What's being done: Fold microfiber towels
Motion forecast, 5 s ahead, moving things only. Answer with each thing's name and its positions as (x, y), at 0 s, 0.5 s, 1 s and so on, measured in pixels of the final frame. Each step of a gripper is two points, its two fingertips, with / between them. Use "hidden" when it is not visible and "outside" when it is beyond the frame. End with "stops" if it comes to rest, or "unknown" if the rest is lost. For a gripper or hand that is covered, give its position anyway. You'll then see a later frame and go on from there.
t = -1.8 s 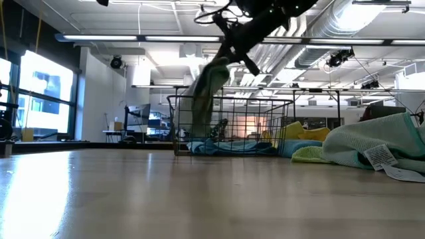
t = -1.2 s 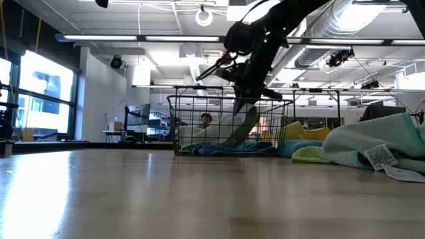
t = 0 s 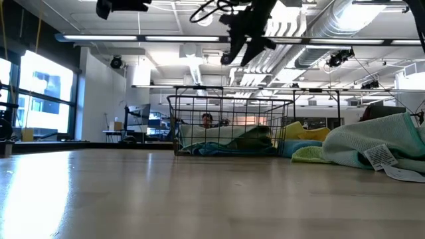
robot's left gripper: (149, 8)/(152, 2) (156, 26)/(159, 20) (157, 19)/(159, 9) outside outside outside outside outside outside outside outside
robot's right gripper: (231, 61)/(242, 65) (275, 57)/(283, 58) (391, 87)/(388, 87) (415, 121)/(386, 114) (384, 124)/(360, 114) (405, 127)/(373, 118) (399, 127)/(366, 118) (405, 128)/(380, 124) (414, 134)/(397, 132) (390, 130)/(377, 126) (383, 133)/(382, 133)

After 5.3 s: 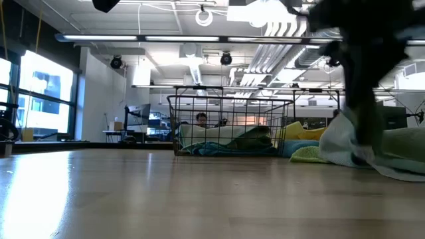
mint towel with teal trim and tag: (377, 143) (355, 94) (276, 121) (270, 119) (266, 117) (265, 117) (265, 117) (264, 118) (261, 121) (259, 123) (258, 124)
lime green towel: (357, 153) (359, 154) (397, 160) stops
robot's left gripper: outside outside outside outside outside outside outside outside outside (212, 4)/outside (234, 22)/(228, 11)
robot's right gripper: (350, 107)/(350, 107) (265, 12)/(266, 12) outside outside outside outside outside outside outside (223, 4)/(223, 4) (222, 8)/(222, 8)

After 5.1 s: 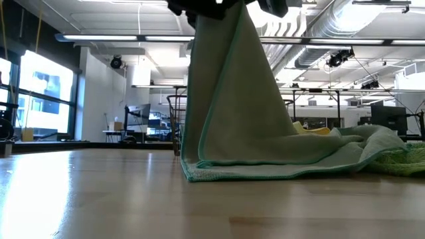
mint towel with teal trim and tag: (258, 124) (257, 125) (256, 127) (255, 129) (254, 131) (253, 131) (252, 132) stops
robot's left gripper: (230, 28)/(225, 19) (219, 37)/(216, 33) (212, 38)/(212, 38) (211, 42)/(211, 41) (198, 55)/(198, 55) (196, 53)/(196, 53) (188, 56)/(188, 56) (184, 46)/(184, 46) (178, 48)/(178, 48) (179, 48)/(179, 48) (187, 44)/(187, 44)
robot's right gripper: (223, 12)/(223, 12) (223, 19)/(223, 19) (220, 25)/(221, 26) (231, 30)/(239, 39) (259, 40)/(266, 49) (202, 58)/(210, 65) (189, 67)/(199, 72) (175, 73)/(201, 87) (175, 105)/(208, 116) (188, 145)/(217, 141) (206, 151)/(231, 144)

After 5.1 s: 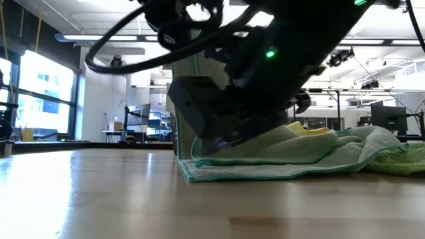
mint towel with teal trim and tag: (250, 131) (249, 130) (249, 129) (248, 129) (248, 128) (247, 128) (247, 128) (246, 128) (242, 126) (232, 122) (228, 122)
lime green towel: (394, 160) (394, 160) (394, 160) (394, 160) (394, 160) (394, 160) (394, 160) (394, 160) (394, 160) (391, 160) (386, 162)
robot's left gripper: (188, 44)/(188, 44) (187, 44)/(187, 44) (187, 43)/(187, 43) (180, 38)/(180, 38) (180, 36)/(180, 36) (172, 47)/(172, 47) (172, 47)/(172, 47) (170, 45)/(170, 45) (164, 41)/(164, 41) (149, 45)/(149, 45) (151, 44)/(151, 44)
robot's right gripper: (206, 150)/(230, 143) (202, 157)/(229, 150) (205, 163)/(231, 157) (189, 144)/(218, 140) (202, 159)/(227, 151) (202, 156)/(227, 148) (222, 157)/(246, 148) (202, 157)/(219, 151) (205, 165)/(206, 165) (226, 104)/(226, 104) (204, 112)/(204, 112)

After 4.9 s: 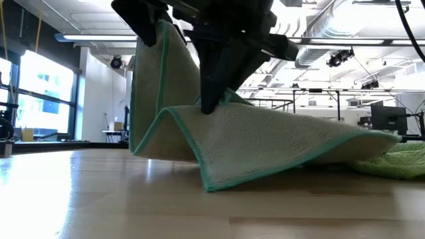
mint towel with teal trim and tag: (229, 122) (224, 124) (220, 125) (224, 145) (224, 146) (224, 153) (224, 154) (223, 148) (214, 130) (201, 104) (197, 87)
lime green towel: (386, 161) (384, 162) (382, 164) (380, 164) (380, 164) (380, 164) (380, 164) (380, 164) (373, 164) (363, 163) (350, 163)
robot's left gripper: (152, 44)/(152, 44) (145, 41)/(145, 41) (145, 41)/(145, 41) (145, 41)/(145, 41) (145, 41)/(145, 41) (145, 41)/(145, 41) (145, 41)/(145, 41) (138, 44)/(138, 44) (141, 35)/(141, 34) outside outside
robot's right gripper: (211, 112)/(211, 112) (182, 108)/(182, 108) (181, 109)/(181, 109) (185, 150)/(185, 150) (178, 150)/(197, 153) (166, 143)/(183, 147) (175, 148)/(192, 151) (211, 151)/(211, 151) (247, 51)/(247, 51) outside outside

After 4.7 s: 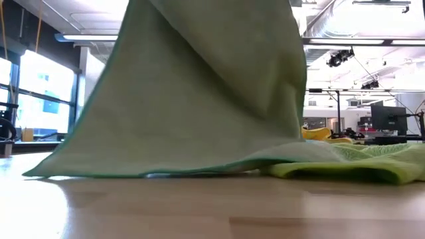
mint towel with teal trim and tag: (196, 94) (197, 82) (197, 75) (193, 78) (185, 81) (185, 83) (193, 77) (198, 75) (201, 74) (199, 76) (190, 80)
lime green towel: (359, 163) (344, 162) (336, 161) stops
robot's left gripper: outside outside outside outside outside (148, 5)/(148, 5) outside outside outside outside outside
robot's right gripper: outside outside outside outside (254, 4)/(254, 4) (243, 8)/(243, 8) outside outside outside outside (310, 1)/(310, 1)

